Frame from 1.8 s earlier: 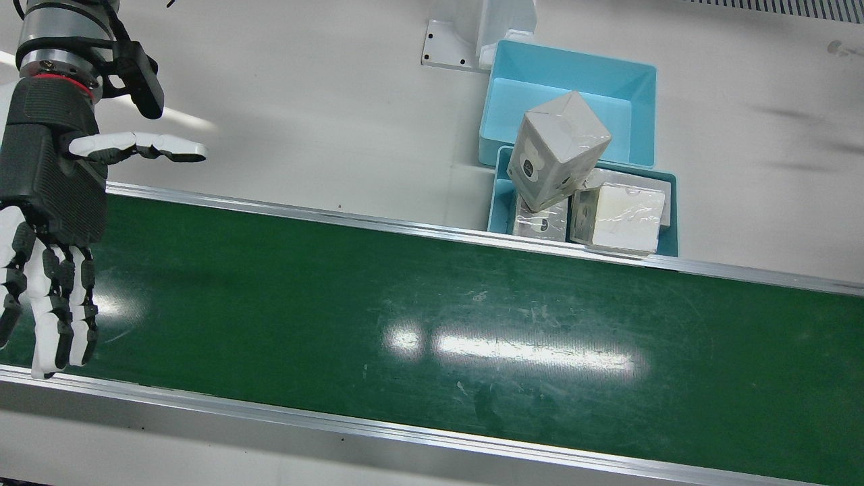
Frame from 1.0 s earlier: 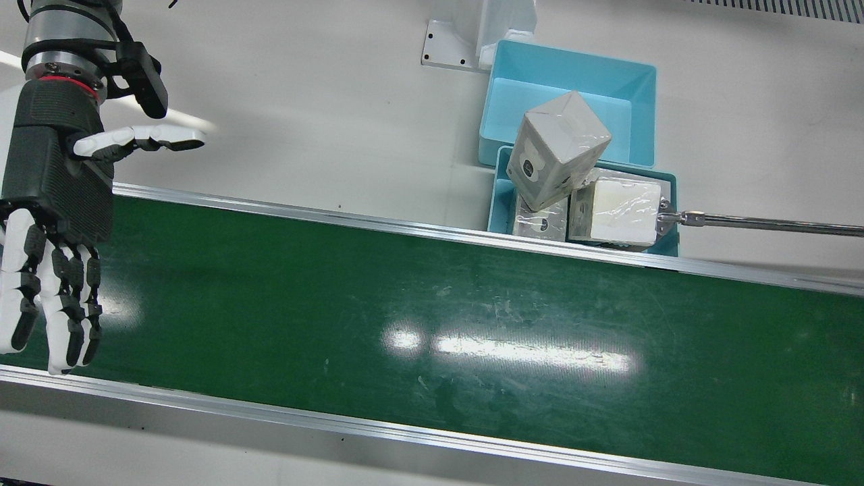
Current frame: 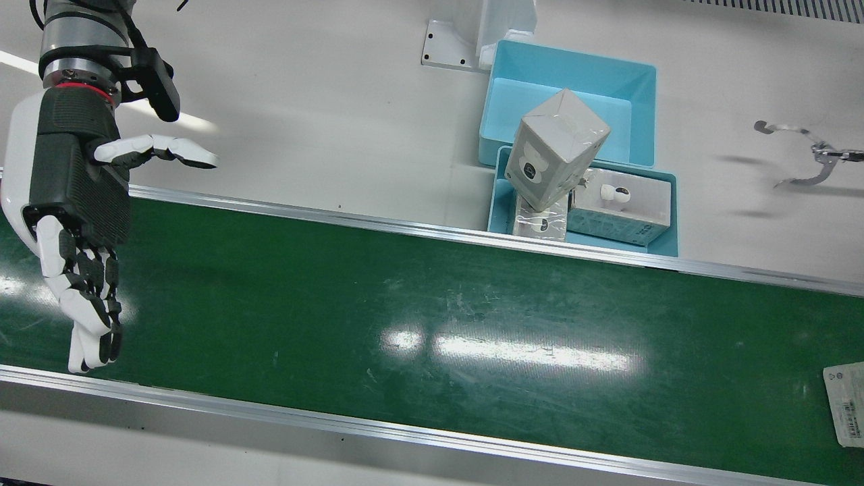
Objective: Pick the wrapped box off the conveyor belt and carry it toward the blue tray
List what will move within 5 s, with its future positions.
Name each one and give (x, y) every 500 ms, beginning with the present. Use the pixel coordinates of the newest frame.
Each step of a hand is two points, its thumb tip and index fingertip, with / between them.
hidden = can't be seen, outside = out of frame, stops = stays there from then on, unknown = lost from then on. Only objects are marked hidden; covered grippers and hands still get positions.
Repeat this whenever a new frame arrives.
large plastic-wrapped white box: (851, 404) (842, 399) (834, 394) (821, 389) (807, 384) (793, 379) (771, 375) (744, 372) (714, 367) (683, 363) (652, 358)
wrapped white box with round logo: (556, 150) (547, 146) (537, 142) hidden hidden hidden hidden hidden hidden hidden hidden
wrapped box with product picture: (620, 207) (620, 207) (620, 207) (620, 207) (620, 207) (620, 207) (620, 207) (619, 208) (619, 211) (721, 224) (859, 240)
long metal grabber tongs: (818, 153) (757, 154) (695, 155) (781, 157) (849, 158) hidden (745, 180) (742, 187) (738, 199) hidden hidden
white and black robot hand: (215, 162)/(105, 332) (229, 164)/(126, 334) (243, 166)/(146, 336) (266, 165)/(182, 332) (287, 166)/(216, 331) (299, 177)/(242, 347) (303, 184)/(246, 356) (291, 180)/(211, 362) (270, 170)/(153, 367) (252, 187)/(139, 362) (242, 209)/(148, 356)

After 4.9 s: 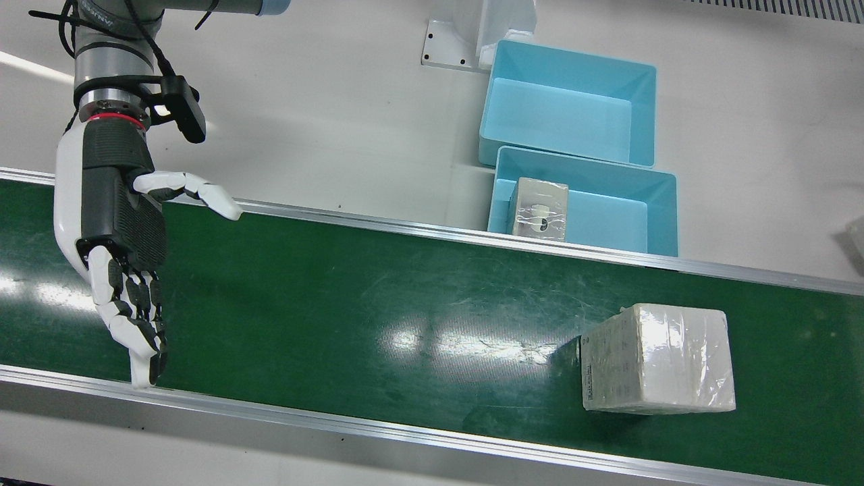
large plastic-wrapped white box: (659, 359) (627, 355) (596, 351) (568, 346) (538, 342) (509, 338) (479, 333) (449, 329) (416, 325) (383, 321) (351, 317)
white and black robot hand: (239, 215)/(151, 354) (252, 187)/(138, 366) (259, 171)/(129, 373) (256, 172)/(127, 371) (250, 169)/(120, 361) (262, 156)/(142, 347) (286, 136)/(183, 329) (288, 133)/(195, 324) (259, 155)/(162, 338) (229, 177)/(129, 351) (224, 197)/(124, 366)

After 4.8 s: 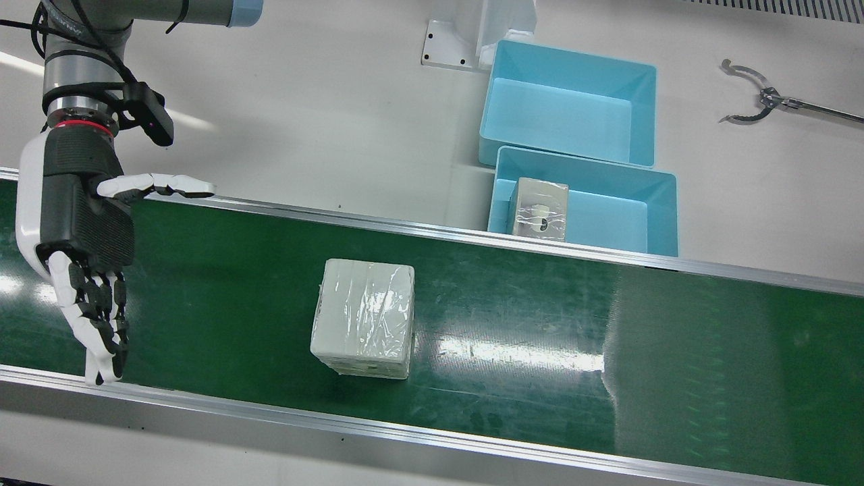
large plastic-wrapped white box: (363, 319) (333, 314) (303, 309) (277, 305) (258, 302) (326, 246) (417, 177) (507, 108) (537, 91) (553, 86) (568, 81)
white and black robot hand: (212, 190)/(109, 359) (243, 206)/(146, 375) (274, 222)/(183, 391) (292, 234)/(219, 390) (288, 241)/(252, 362) (349, 181)/(335, 291) (427, 103)/(429, 208) (504, 25)/(524, 126) (535, 13)/(541, 103) (554, 17)/(539, 96) (573, 21)/(538, 88)

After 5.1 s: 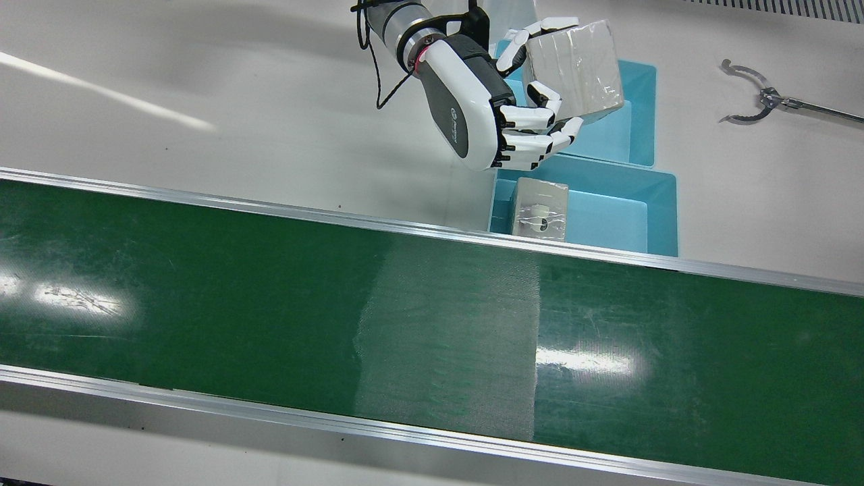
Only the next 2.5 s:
large plastic-wrapped white box: (571, 80) (581, 70) (581, 80) (591, 129) (601, 179) (609, 219)
white and black robot hand: (576, 22)/(537, 86) (587, 16)/(568, 92) (586, 4)/(601, 105) (576, 3)/(592, 96) (566, 2)/(582, 87) (558, 1)/(575, 80)

